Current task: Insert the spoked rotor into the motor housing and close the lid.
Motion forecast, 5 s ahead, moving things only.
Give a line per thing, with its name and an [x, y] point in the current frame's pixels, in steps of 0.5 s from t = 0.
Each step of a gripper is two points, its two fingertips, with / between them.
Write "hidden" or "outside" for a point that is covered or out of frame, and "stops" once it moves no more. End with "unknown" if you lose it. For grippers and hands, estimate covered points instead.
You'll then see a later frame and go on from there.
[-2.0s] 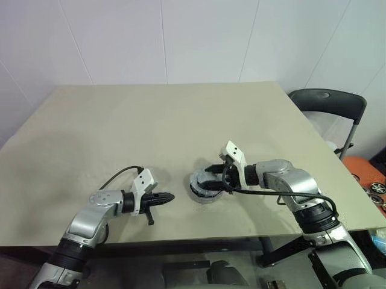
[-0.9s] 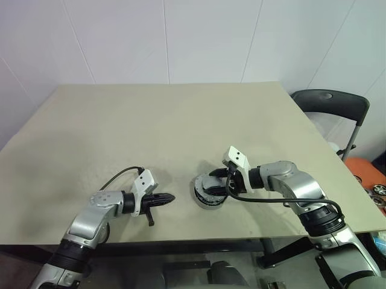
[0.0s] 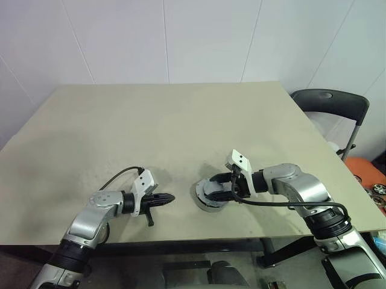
round grey lid: [212, 191] [212, 192] [213, 193] [221, 196] [227, 198] [226, 198] stops
round grey motor housing: [211, 196] [212, 196] [213, 196] [220, 199] [227, 202] [225, 201] stops
left gripper: [175, 197]/[173, 196] [175, 198]/[173, 197] [175, 199]/[174, 197] [176, 199]/[174, 198] [189, 193]/[187, 192] [218, 184]/[216, 183] [225, 191]/[222, 190] [224, 191]/[221, 190] stops
right gripper: [206, 196]/[209, 179] [206, 198]/[210, 179] [207, 199]/[210, 179] [215, 203]/[217, 182] [222, 206]/[222, 185] [221, 206]/[221, 185] [220, 205]/[221, 184] [223, 205]/[227, 183] [233, 202]/[237, 183] [237, 203]/[244, 190] [235, 202]/[242, 196]

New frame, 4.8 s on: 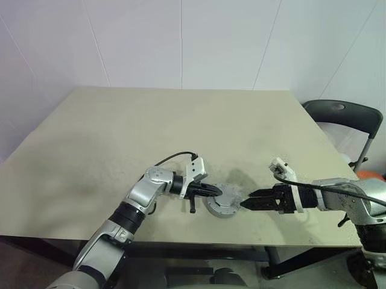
round grey lid: [224, 198] [221, 197] [214, 194] [209, 193] [204, 190] [206, 174] [208, 156] [206, 152] [203, 161] [201, 162] [198, 160]
round grey motor housing: [223, 202] [221, 200] [214, 197] [209, 195] [204, 192] [206, 176] [208, 159] [206, 156] [203, 164] [201, 164] [198, 163]
left gripper: [223, 193]/[220, 192] [220, 192]/[218, 192] [224, 192]/[221, 191] [220, 188]/[217, 188] [200, 179]/[197, 179] [188, 168]/[185, 171] [186, 149]/[182, 155] [194, 140]/[188, 150] [191, 143]/[186, 152] [194, 152]/[191, 158] [205, 153]/[199, 161]
right gripper: [239, 204]/[248, 195] [225, 198]/[230, 197] [219, 186]/[222, 190] [215, 183]/[219, 187] [214, 179]/[217, 183] [215, 166]/[219, 171] [219, 150]/[222, 157] [217, 146]/[220, 154] [213, 155]/[216, 161] [212, 156]/[215, 162] [209, 154]/[212, 161]

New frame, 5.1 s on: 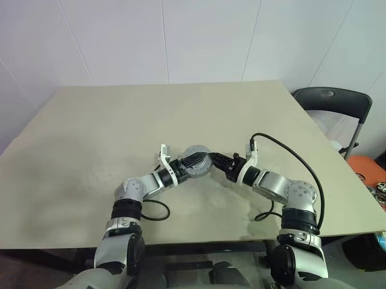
round grey lid: [197, 160] [195, 148] [184, 139] [169, 131] [141, 142] [130, 146] [129, 148] [134, 148] [138, 143] [135, 146] [131, 145]
round grey motor housing: [197, 163] [195, 151] [184, 142] [169, 134] [141, 145] [131, 149] [129, 151] [134, 152] [139, 147] [135, 150] [131, 149]
left gripper: [207, 154]/[201, 162] [197, 137]/[193, 146] [184, 130]/[181, 138] [168, 121]/[166, 129] [139, 132]/[139, 140] [131, 137]/[130, 144] [135, 140]/[129, 144] [145, 147]/[129, 143] [151, 143]/[131, 137] [156, 154]/[131, 144] [175, 152]/[158, 138]
right gripper: [208, 154]/[212, 161] [207, 145]/[210, 154] [203, 139]/[206, 146] [198, 132]/[201, 137] [183, 165]/[195, 148] [184, 169]/[195, 151] [187, 168]/[198, 151] [193, 161]/[206, 146] [202, 151]/[217, 138] [205, 151]/[220, 138] [201, 153]/[214, 139]

